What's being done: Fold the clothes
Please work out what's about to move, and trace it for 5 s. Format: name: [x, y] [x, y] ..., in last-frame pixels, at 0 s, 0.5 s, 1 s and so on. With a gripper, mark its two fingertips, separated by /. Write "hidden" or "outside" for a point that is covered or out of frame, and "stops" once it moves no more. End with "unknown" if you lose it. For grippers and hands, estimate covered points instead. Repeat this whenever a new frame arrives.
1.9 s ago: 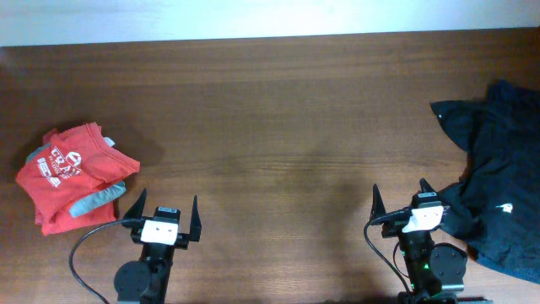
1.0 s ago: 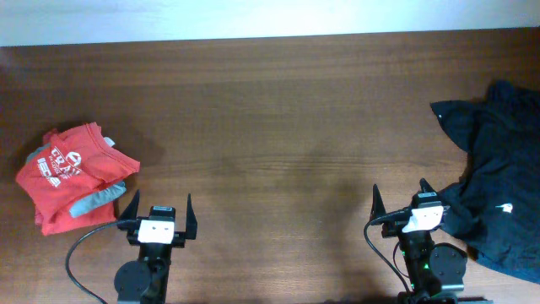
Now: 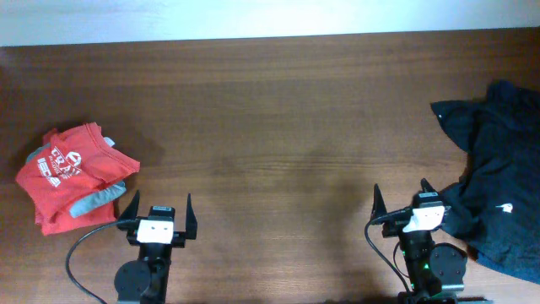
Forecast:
black t-shirt with white logo: [499, 172] [499, 172] [499, 172] [499, 172] [500, 172] [488, 170] [425, 160] [363, 150] [371, 144] stops
robot's left gripper: [141, 193]/[188, 196] [126, 188]/[178, 189] [135, 161]/[185, 165] [139, 154]/[188, 159] [139, 154]/[188, 159] [138, 152]/[188, 157] [138, 151]/[188, 156] [138, 151]/[188, 156] [203, 132]/[243, 143] [286, 147]/[314, 151] [298, 143]/[319, 144]
robot's right gripper: [378, 185]/[422, 181] [387, 183]/[431, 185] [400, 171]/[446, 179] [423, 184]/[464, 202] [428, 198]/[443, 205] [449, 163]/[453, 165] [343, 110]/[346, 110] [290, 74]/[311, 70] [416, 123]/[449, 133] [428, 134]/[461, 147] [427, 136]/[462, 148]

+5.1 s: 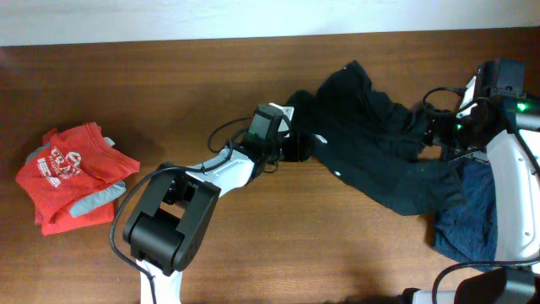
black t-shirt with white logo: [371, 144] [364, 142] [244, 132] [209, 128] [208, 128] [208, 128] [209, 127] [211, 122] [211, 122] [211, 122] [221, 107]
robot's left gripper: [299, 143]/[316, 144] [302, 138]/[302, 138] [169, 84]/[180, 81] [156, 158]/[196, 146] [155, 191]/[180, 178] [164, 183]/[178, 176] [156, 141]/[156, 141] [146, 129]/[146, 129] stops
robot's right gripper: [427, 136]/[462, 148] [427, 136]/[462, 148] [427, 134]/[462, 146] [395, 131]/[428, 136] [375, 133]/[408, 133] [375, 133]/[408, 133] [358, 137]/[387, 135] [298, 157]/[322, 148] [277, 149]/[299, 140] [281, 153]/[299, 149] [290, 151]/[290, 151]

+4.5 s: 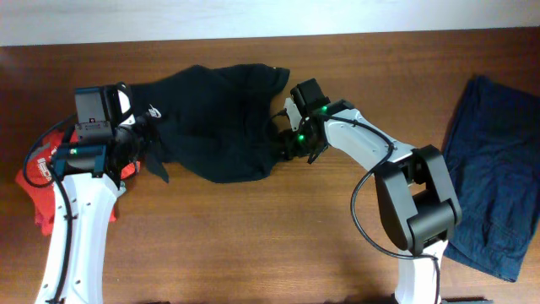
black t-shirt with white logo: [211, 122] [221, 107] [232, 92] [248, 86] [273, 93] [280, 79] [274, 63] [283, 112] [287, 131] [287, 92] [287, 53]
robot's left gripper: [146, 133]/[146, 133] [146, 133]/[146, 133] [133, 107]/[133, 107] [94, 29]/[94, 29] [96, 23]/[96, 23] [144, 17]/[144, 17] [148, 40]/[148, 40] [193, 121]/[193, 121] [191, 151]/[191, 151] [203, 147]/[203, 147] [188, 12]/[188, 12]
robot's right gripper: [281, 153]/[299, 149] [290, 151]/[290, 151] [335, 109]/[335, 109] [464, 38]/[464, 38] [490, 34]/[490, 34] [433, 32]/[433, 32] [434, 60]/[435, 60] [422, 109]/[422, 109] [427, 151]/[427, 151] [427, 153]/[427, 153] [430, 26]/[430, 26]

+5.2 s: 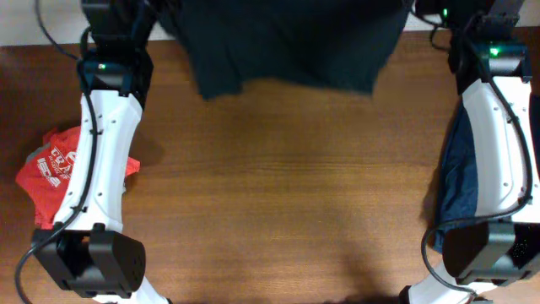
black t-shirt with white logo: [287, 38] [290, 74] [293, 110] [295, 135] [294, 142] [293, 134] [293, 129] stops
robot's left gripper: outside [175, 44]/[175, 44] [203, 127]/[203, 127] [205, 173]/[205, 173] [205, 178]/[205, 178] [202, 141]/[202, 141] [204, 141]/[204, 141] [192, 127]/[214, 125] [190, 147]/[214, 144] [198, 161]/[213, 160] [207, 160]/[207, 160]
robot's right gripper: outside [430, 54]/[430, 54] [420, 133]/[420, 133] [413, 167]/[413, 167] [407, 180]/[407, 180] [404, 141]/[404, 141] [403, 128]/[403, 128] [390, 126]/[405, 127] [389, 129]/[401, 130] [380, 139]/[389, 140] [379, 140]/[389, 141]

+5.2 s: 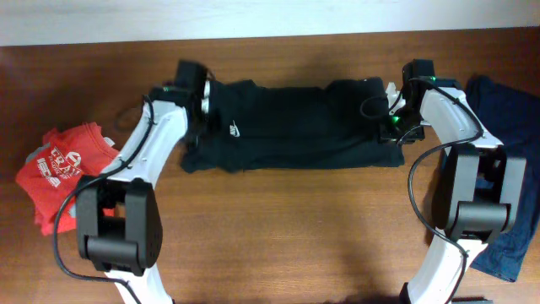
robot's left gripper: [209, 133]/[209, 133] [206, 116]/[212, 116] [195, 72]/[218, 70] [203, 75]/[222, 75] [210, 84]/[224, 83] [205, 85]/[222, 84] [214, 79]/[214, 79] [213, 79]/[213, 79] [213, 80]/[213, 80] [209, 77]/[209, 77] [212, 67]/[212, 67]
robot's right gripper: [379, 141]/[389, 141] [379, 141]/[389, 141] [385, 89]/[407, 89] [385, 98]/[408, 98] [385, 100]/[408, 100] [385, 101]/[408, 101] [386, 88]/[406, 88] [370, 71]/[390, 71] [374, 81]/[377, 81] [381, 81]/[382, 81] [391, 79]/[394, 80]

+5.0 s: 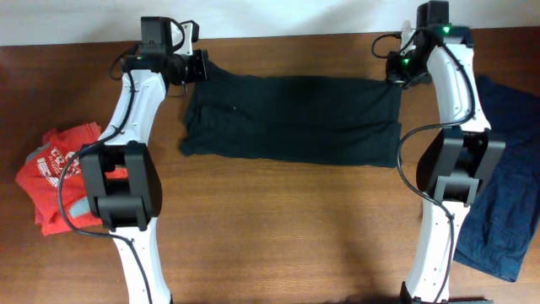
black t-shirt with white logo: [292, 117] [294, 131] [294, 135] [295, 139] [295, 139] [295, 139] [284, 140] [284, 140] [283, 140] [304, 135] [283, 135]
robot's left gripper: [212, 67]/[212, 67] [202, 99]/[202, 99] [202, 121]/[203, 121] [197, 119]/[204, 116] [226, 94]/[226, 94] [223, 137]/[223, 137] [203, 144]/[204, 143] [195, 117]/[200, 115] stops
robot's right gripper: [391, 79]/[394, 80] [407, 106]/[411, 107] [406, 120]/[414, 121] [404, 120]/[416, 122] [404, 119]/[416, 121] [404, 120]/[416, 122] [391, 117]/[416, 122] [375, 138]/[392, 142] [374, 151]/[375, 151] [406, 126]/[406, 126] [314, 129]/[315, 129]

